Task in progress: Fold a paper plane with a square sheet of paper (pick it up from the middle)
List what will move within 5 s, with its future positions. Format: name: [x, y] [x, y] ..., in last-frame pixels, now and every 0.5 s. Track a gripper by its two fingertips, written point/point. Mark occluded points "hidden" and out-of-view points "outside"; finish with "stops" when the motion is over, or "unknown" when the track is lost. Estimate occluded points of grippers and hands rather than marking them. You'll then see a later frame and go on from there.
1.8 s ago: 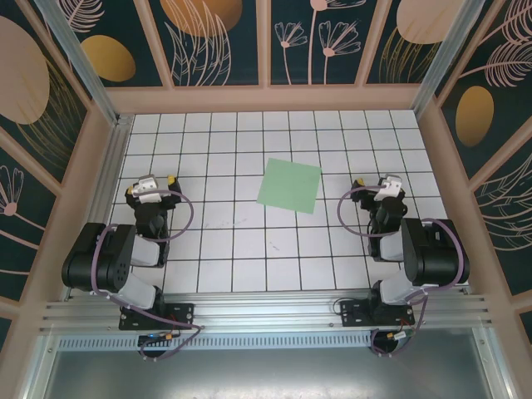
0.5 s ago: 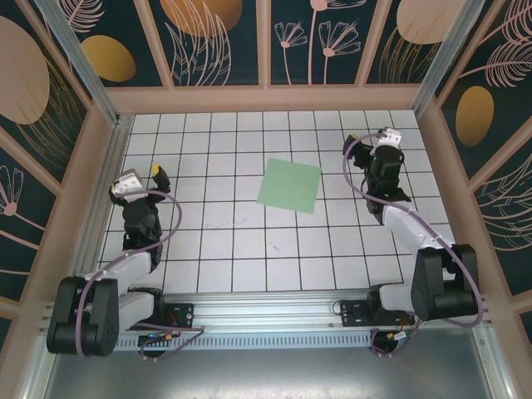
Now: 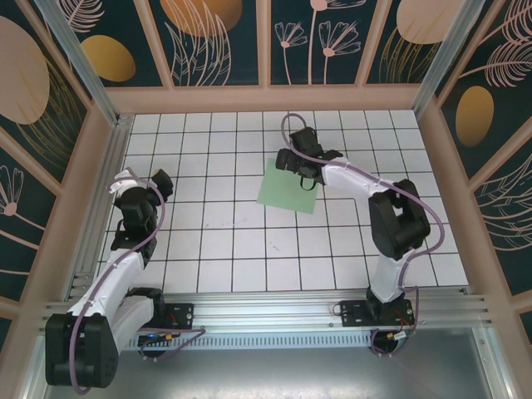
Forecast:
green paper sheet: [289, 185] [289, 185] [284, 209] [283, 214] [283, 214] [283, 214] [284, 214] [283, 213] [279, 208] [274, 201] [269, 195]
robot's left gripper: [131, 189]/[157, 173] [147, 190]/[172, 177] [165, 192]/[188, 180] [216, 204]/[230, 195] [255, 214]/[261, 210] [258, 218]/[261, 216] [258, 218]/[260, 217] [259, 217]/[260, 217] [262, 215]/[262, 215] [255, 214]/[259, 211] [246, 204]/[257, 194]
robot's right gripper: [284, 160]/[309, 165] [260, 175]/[280, 179] [249, 210]/[270, 211] [290, 181]/[310, 187] [300, 201]/[312, 203] [299, 203]/[312, 205] [293, 202]/[312, 204] [284, 208]/[306, 210] [274, 209]/[294, 211] [278, 211]/[284, 212] [269, 193]/[271, 195]

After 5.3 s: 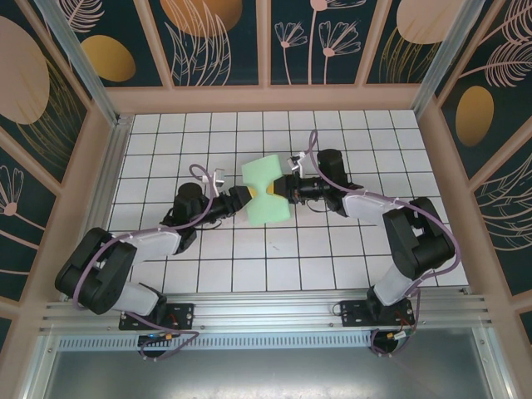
green paper sheet: [266, 190] [266, 198] [267, 204] [271, 204] [283, 208] [290, 212] [292, 214] stops
robot's left gripper: [249, 198]/[255, 193] [251, 197]/[251, 197] [251, 207]/[252, 206] [254, 205]/[254, 205] [273, 206]/[274, 206] [287, 212]/[287, 212] [284, 215]/[284, 215] [282, 217]/[284, 215] [262, 206]/[270, 200] [261, 209]/[269, 203] [263, 210]/[271, 204]
robot's right gripper: [267, 190]/[269, 193] [267, 191]/[271, 195] [273, 205]/[281, 212] [282, 205]/[295, 213] [290, 198]/[304, 206] [298, 206]/[312, 212] [295, 208]/[306, 211] [297, 212]/[305, 213] stops

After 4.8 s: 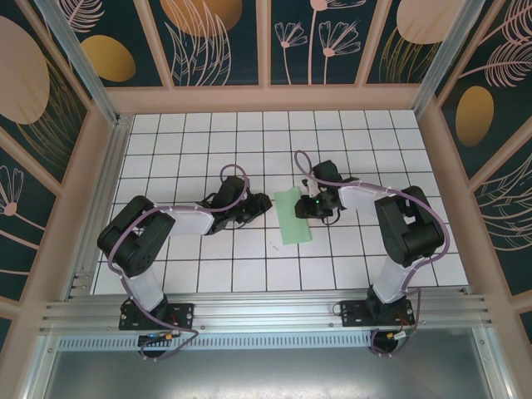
robot's left gripper: [261, 210]/[270, 204] [265, 209]/[273, 204] [269, 210]/[277, 205] [278, 210]/[284, 207] [284, 209]/[288, 207] [282, 213]/[285, 211] stops
robot's right gripper: [298, 214]/[305, 214] [297, 215]/[305, 214] [298, 215]/[305, 214] [298, 215]/[305, 214] [298, 215]/[306, 214] [297, 214]/[306, 214] [299, 193]/[314, 193] [293, 206]/[296, 207] [301, 214]/[305, 215] [301, 222]/[304, 223] [302, 226]/[305, 228]

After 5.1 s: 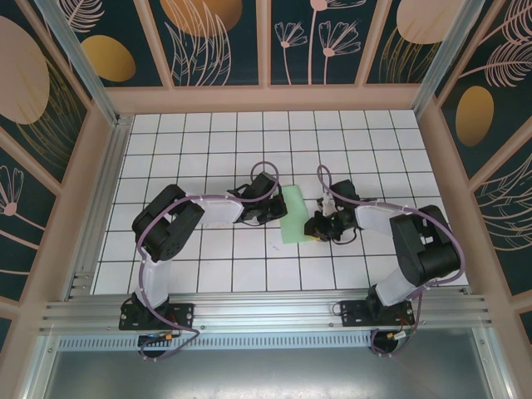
robot's right gripper: [304, 233]/[307, 235] [302, 216]/[305, 217] [299, 203]/[301, 205] [296, 190]/[298, 192] [295, 185]/[297, 186] [294, 192]/[296, 193] [301, 185]/[304, 187] [305, 212]/[307, 213] [303, 218]/[305, 219] [305, 230]/[307, 231] [310, 237]/[311, 238]

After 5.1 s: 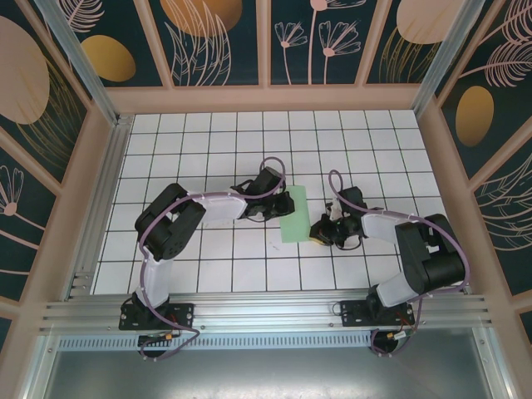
green paper sheet: [293, 214] [293, 214] [293, 214] [293, 214] [294, 214] [297, 217] [293, 217] [280, 217] [268, 215] stops
robot's left gripper: [290, 209]/[292, 209] [309, 211]/[310, 211] [309, 209]/[309, 209] [304, 195]/[305, 195] [295, 180]/[297, 180] [282, 165]/[288, 164] [238, 200]/[253, 195] [231, 205]/[247, 199] [222, 212]/[242, 203] [232, 218]/[253, 209] [241, 224]/[256, 214]
robot's right gripper: [310, 237]/[311, 238] [310, 237]/[311, 238] [310, 237]/[311, 238] [310, 238]/[312, 239] [310, 238]/[312, 239] [309, 198]/[319, 203] [303, 213]/[315, 216] [289, 218]/[294, 219] [279, 203]/[289, 205] [278, 202]/[286, 204] [278, 195]/[286, 198]

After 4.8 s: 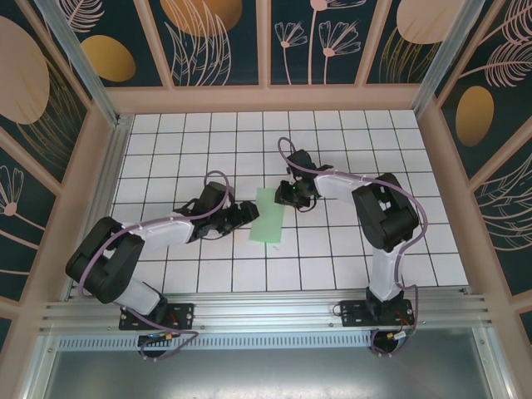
robot's left gripper: [240, 223]/[256, 214] [241, 225]/[256, 216] [247, 233]/[261, 224] [254, 232]/[259, 229] [253, 232]/[257, 229] [255, 230]/[255, 230] [256, 227]/[257, 227] [260, 224]/[266, 219] [268, 215]/[273, 211] [257, 229]/[262, 225] [262, 219]/[263, 218]
robot's right gripper: [278, 201]/[286, 203] [276, 194]/[284, 196] [275, 201]/[283, 203] [276, 201]/[283, 203] [276, 198]/[283, 201] [276, 196]/[283, 198] [281, 212]/[284, 213] [281, 218]/[284, 219] stops

